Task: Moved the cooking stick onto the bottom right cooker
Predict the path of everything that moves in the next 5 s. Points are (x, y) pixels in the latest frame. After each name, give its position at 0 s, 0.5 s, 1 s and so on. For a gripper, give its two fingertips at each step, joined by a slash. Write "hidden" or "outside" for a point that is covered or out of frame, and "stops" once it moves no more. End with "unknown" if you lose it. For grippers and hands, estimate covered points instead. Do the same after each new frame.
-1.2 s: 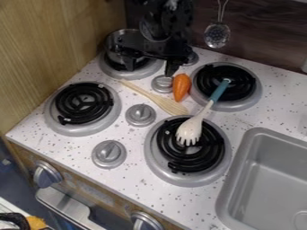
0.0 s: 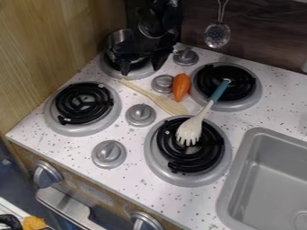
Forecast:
wooden spoon: (157, 99) (157, 99) (157, 99) (157, 99) (157, 99) (158, 99) (158, 99) (153, 98) (148, 96) (144, 92) (141, 101)
black robot gripper: (125, 75)/(156, 70) (127, 81)/(155, 72) (127, 89)/(153, 77) (127, 96)/(150, 83) (129, 97)/(147, 85) (134, 93)/(144, 86) (134, 91)/(141, 86) (128, 87)/(135, 82) (122, 80)/(129, 76) (115, 75)/(122, 71) (110, 86)/(118, 81)

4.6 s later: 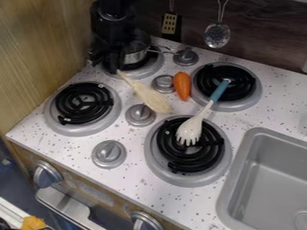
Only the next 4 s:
wooden spoon: (143, 90) (140, 104) (144, 122) (150, 132) (151, 132) (148, 135) stops
black robot gripper: (113, 73)/(120, 70) (109, 89)/(117, 84) (113, 109)/(120, 104) (119, 118)/(126, 113) (121, 119)/(129, 113) (115, 121)/(132, 109) (111, 112)/(135, 97) (110, 104)/(144, 92) (125, 92)/(160, 94)

